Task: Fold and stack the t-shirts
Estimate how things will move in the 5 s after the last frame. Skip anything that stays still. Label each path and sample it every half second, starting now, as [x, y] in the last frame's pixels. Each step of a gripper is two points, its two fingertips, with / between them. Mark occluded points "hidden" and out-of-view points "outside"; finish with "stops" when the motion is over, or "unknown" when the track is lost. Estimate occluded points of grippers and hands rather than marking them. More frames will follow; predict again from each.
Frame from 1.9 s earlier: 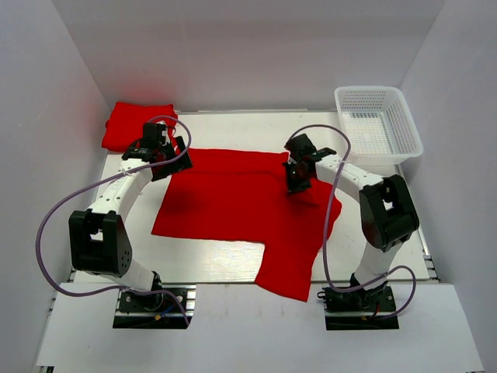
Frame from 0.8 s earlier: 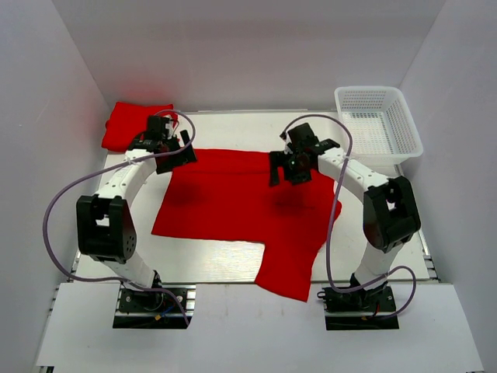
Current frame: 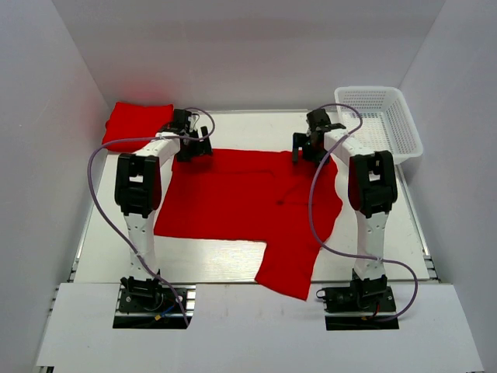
red t-shirt: [256, 208] [259, 193] stops
robot's left gripper: [190, 160]/[210, 155] [195, 147]/[214, 142] [177, 163]/[199, 155] [153, 226]/[175, 213] [150, 222]/[168, 206] [154, 219]/[168, 206] [160, 213]/[168, 206] [169, 208]/[169, 208] [165, 213]/[165, 213] stops
robot's right gripper: [295, 164]/[316, 165] [296, 147]/[316, 147] [281, 161]/[301, 148] [269, 237]/[284, 217] [274, 244]/[293, 226] [279, 242]/[301, 229] [280, 241]/[303, 229] [283, 242]/[306, 230] [283, 255]/[305, 244] [294, 270]/[317, 265] [291, 271]/[315, 267]

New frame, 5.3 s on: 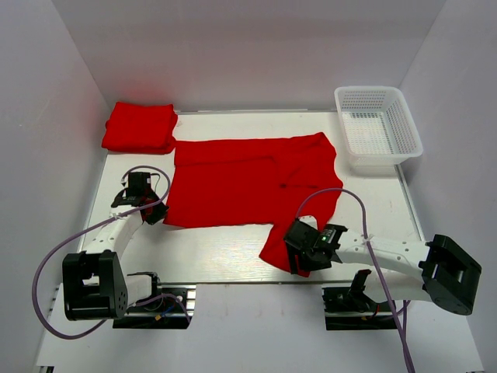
red t-shirt: [259, 194] [258, 192] [257, 188] [257, 183] [256, 178] [256, 172] [256, 170] stops
robot's left gripper: [165, 215]/[165, 215] [165, 212]/[165, 212] [167, 203]/[167, 203] [168, 196]/[168, 196] [169, 186]/[169, 186] [168, 178]/[168, 178] [167, 172]/[167, 172] [167, 171]/[167, 171] [169, 168]/[169, 168] [169, 165]/[169, 165] [156, 164]/[175, 151]
robot's right gripper: [293, 271]/[314, 268] [300, 263]/[300, 263] [304, 235]/[304, 235] [304, 202]/[304, 202] [308, 180]/[308, 180] [314, 164]/[314, 164] [320, 154]/[320, 154] [317, 143]/[317, 143] [318, 140]/[318, 140] [315, 142]/[315, 142] [305, 134]/[326, 129]

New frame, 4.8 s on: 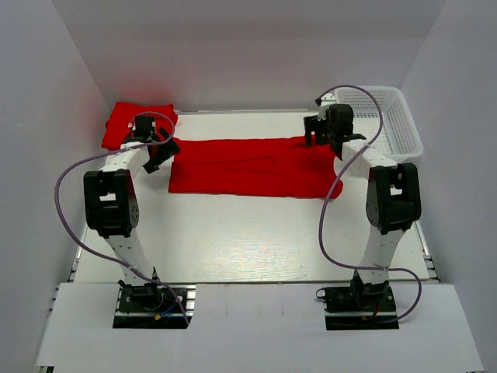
red t-shirt: [256, 167] [256, 167] [256, 165] [256, 163] [255, 165] [255, 171] [246, 185] [242, 192] [247, 189] stops
robot's left gripper: [158, 167]/[176, 154] [158, 153]/[178, 141] [186, 167]/[205, 158] [187, 173]/[207, 165] [183, 189]/[203, 181] [190, 204]/[210, 196] [215, 235]/[238, 231] [246, 257]/[269, 257] [267, 235]/[288, 238] [223, 233]/[248, 238] [183, 195]/[207, 188]
robot's right gripper: [306, 137]/[325, 132] [301, 137]/[321, 130] [284, 152]/[301, 146] [276, 140]/[293, 138] [284, 135]/[303, 134] [284, 164]/[304, 165] [270, 147]/[288, 148] [245, 139]/[260, 138] [246, 137]/[261, 135] [260, 108]/[280, 105] [262, 155]/[282, 152]

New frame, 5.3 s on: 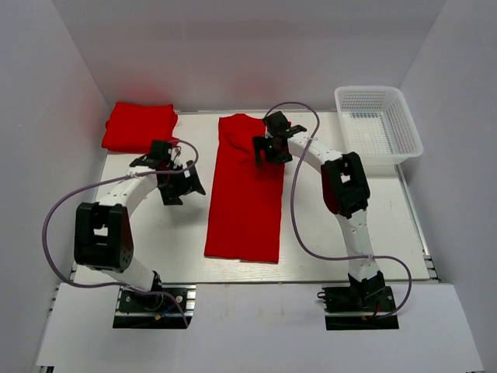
red t-shirt: [247, 189] [254, 180] [257, 177] [258, 177] [258, 177] [258, 177] [258, 177] [258, 178] [257, 167] [258, 159] [258, 155]
robot's left gripper: [183, 203]/[204, 193] [189, 207]/[208, 197] [192, 208]/[212, 201] [208, 222]/[232, 221] [210, 232]/[234, 234] [213, 238]/[235, 241] [230, 240]/[230, 240] [231, 241]/[231, 241] [238, 213]/[238, 213] [232, 186]/[232, 186] [230, 171]/[230, 171]
robot's right gripper: [258, 166]/[278, 163] [263, 151]/[283, 149] [274, 156]/[294, 151] [287, 232]/[310, 226] [284, 237]/[307, 233] [281, 237]/[305, 234] [286, 239]/[290, 238] [287, 239]/[287, 239] [286, 215]/[286, 215] [287, 181]/[287, 181] [286, 166]/[286, 166]

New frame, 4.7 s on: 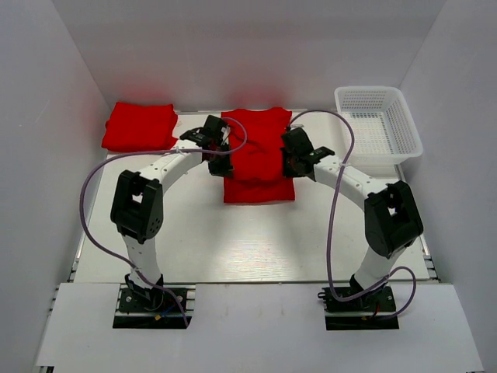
red t-shirt: [258, 156] [258, 154] [258, 151] [258, 150] [258, 150] [258, 150] [258, 150] [258, 150] [258, 150] [258, 150] [255, 169]
robot's left gripper: [232, 177]/[232, 177] [230, 166]/[230, 166] [229, 161]/[229, 161] [231, 157]/[231, 157] [213, 150]/[234, 144] [198, 160]/[221, 155] [204, 178]/[227, 174] [212, 190]/[234, 188] [219, 187]/[235, 186] [231, 186]/[231, 186] [225, 206]/[225, 206]
robot's right gripper: [287, 172]/[287, 172] [284, 161]/[284, 161] [284, 155]/[284, 155] [286, 151]/[286, 151] [274, 140]/[295, 140] [281, 165]/[302, 163] [287, 179]/[308, 179] [286, 183]/[308, 184] [285, 185]/[302, 186] [289, 187]/[289, 187] [293, 207]/[293, 207]

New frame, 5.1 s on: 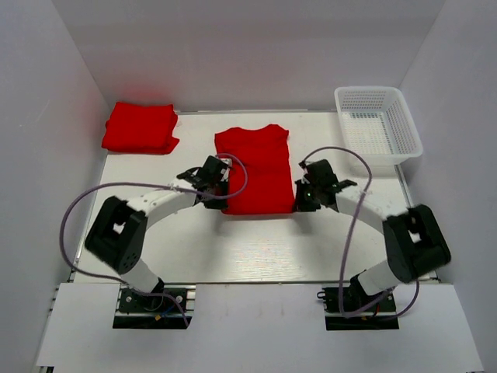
red t-shirt: [255, 171] [256, 186] [253, 177] [249, 169] [246, 165] stops
robot's left gripper: [225, 208]/[225, 208] [226, 212]/[226, 212] [222, 182]/[222, 182] [216, 153]/[216, 153] [211, 144]/[211, 144] [212, 142]/[212, 142] [198, 142]/[220, 136] [193, 150]/[216, 146] [202, 162]/[224, 159] [209, 165]/[222, 164] [220, 163]/[220, 163]
robot's right gripper: [294, 209]/[294, 209] [299, 216]/[299, 216] [295, 179]/[295, 179] [290, 149]/[290, 149] [285, 141]/[285, 141] [282, 140]/[282, 140] [271, 138]/[290, 139] [281, 141]/[301, 141] [291, 164]/[312, 164] [292, 169]/[313, 168] [299, 182]/[321, 182]

